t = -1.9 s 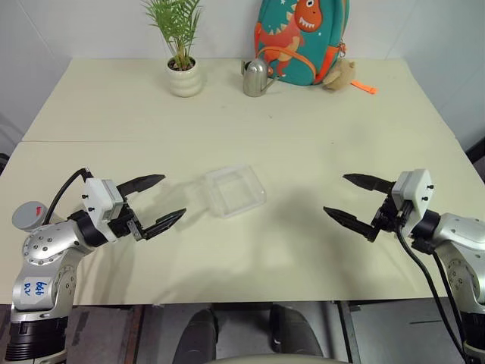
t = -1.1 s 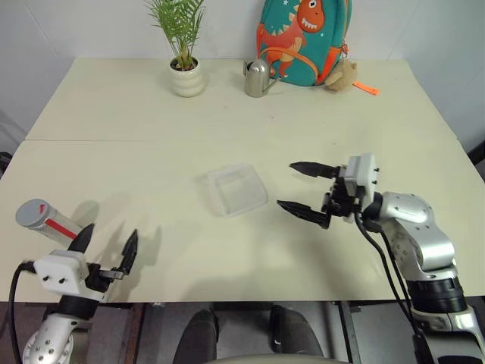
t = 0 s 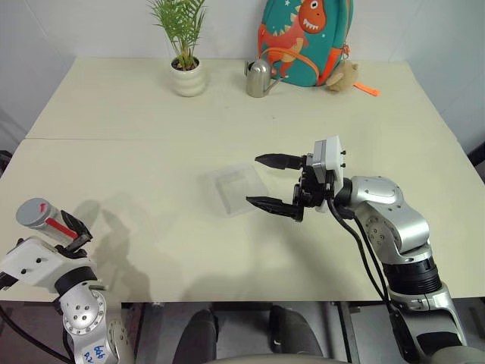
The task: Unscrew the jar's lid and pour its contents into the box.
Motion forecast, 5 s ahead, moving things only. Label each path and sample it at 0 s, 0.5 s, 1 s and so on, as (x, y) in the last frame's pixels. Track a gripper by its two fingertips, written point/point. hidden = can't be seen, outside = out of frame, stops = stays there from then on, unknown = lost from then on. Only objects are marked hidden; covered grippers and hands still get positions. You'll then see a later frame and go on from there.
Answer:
silver jar with red stripe: (55, 225) (55, 224) (58, 222) (78, 209) (96, 199) (97, 199) (102, 187) (115, 156) (163, 153) (214, 172) (220, 174)
grey lid with red mark: (33, 213) (32, 212) (37, 208) (62, 195) (83, 183) (83, 184) (86, 171) (100, 138) (152, 131) (208, 147) (216, 150)
left gripper: (20, 238)/(61, 210) (24, 226)/(66, 199) (29, 225)/(69, 200) (53, 211)/(92, 192) (77, 199)/(119, 188) (72, 196)/(115, 186) (79, 182)/(119, 172) (97, 151)/(130, 149) (153, 143)/(175, 151) (207, 156)/(222, 174) (213, 159)/(229, 177)
right gripper: (255, 158)/(246, 198) (255, 158)/(245, 197) (257, 160)/(246, 198) (257, 160)/(246, 197) (258, 158)/(246, 196) (258, 159)/(246, 197) (258, 158)/(245, 195) (259, 153)/(245, 190) (248, 133)/(230, 170) (226, 124)/(204, 157) (214, 132)/(198, 159)

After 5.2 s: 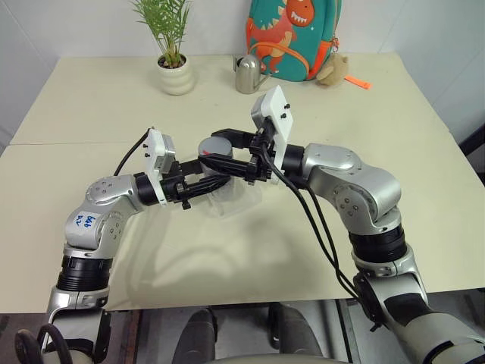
grey lid with red mark: (215, 151) (225, 151) (219, 153) (220, 152) (223, 150) (222, 150) (222, 152) stops
left gripper: (213, 160)/(230, 177) (224, 159)/(242, 187) (218, 161)/(234, 185) (218, 160)/(234, 182) (220, 160)/(236, 181) (219, 160)/(235, 181) (219, 162)/(235, 184) stops
right gripper: (211, 134)/(198, 157) (207, 135)/(214, 168) (213, 115)/(216, 158) (207, 116)/(205, 159) (213, 119)/(205, 160) (218, 117)/(211, 160) (202, 120)/(196, 164) (225, 120)/(217, 160) (260, 117)/(249, 151) (233, 123)/(223, 159) (206, 129)/(197, 168)

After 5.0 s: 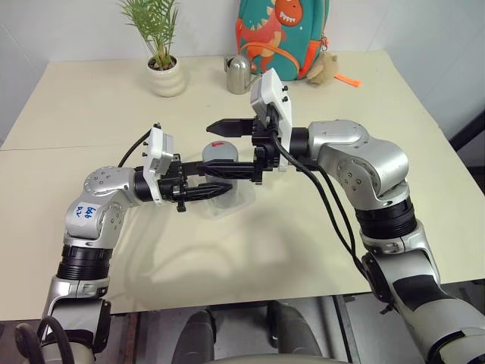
silver jar with red stripe: (221, 177) (220, 180) (220, 183) (219, 181) (215, 174) (210, 167) (203, 155) (200, 141) (209, 138) (217, 134) (219, 128)
grey lid with red mark: (220, 155) (219, 158) (219, 161) (217, 158) (240, 161) (303, 178) (325, 191) (324, 191) hidden hidden hidden
left gripper: (217, 165)/(233, 187) (217, 168)/(232, 189) (216, 170)/(231, 191) (215, 168)/(230, 189) (212, 162)/(227, 183) (207, 156)/(222, 175) (201, 146)/(216, 164) (199, 135)/(213, 149) (211, 138)/(221, 143) (223, 141)/(229, 136) (225, 138)/(231, 130)
right gripper: (206, 129)/(197, 168) (215, 132)/(207, 170) (217, 135)/(211, 173) (209, 137)/(204, 170) (235, 145)/(227, 168) (309, 163)/(291, 178) (333, 157)/(312, 176) (318, 139)/(301, 168) (307, 142)/(291, 172) (295, 144)/(280, 176) (293, 144)/(277, 176)

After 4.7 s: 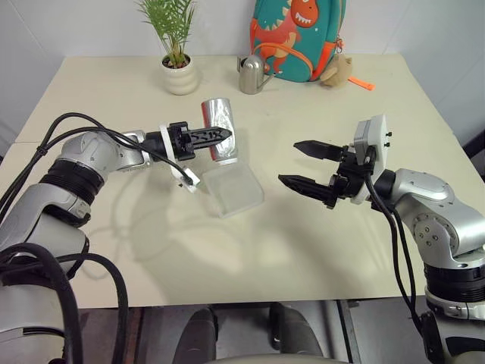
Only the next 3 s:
silver jar with red stripe: (220, 131) (218, 126) (200, 119) (154, 128) (116, 155) (115, 164) (116, 166)
left gripper: (226, 140)/(232, 133) (224, 136)/(230, 128) (209, 130)/(209, 115) (155, 132)/(161, 118) (102, 151)/(130, 151) (97, 163)/(135, 170) (84, 180)/(120, 196)
right gripper: (293, 145)/(277, 177) (292, 144)/(276, 175) (288, 147)/(274, 178) (280, 157)/(268, 190) (275, 169)/(264, 204) (277, 174)/(267, 208) (286, 176)/(277, 211)

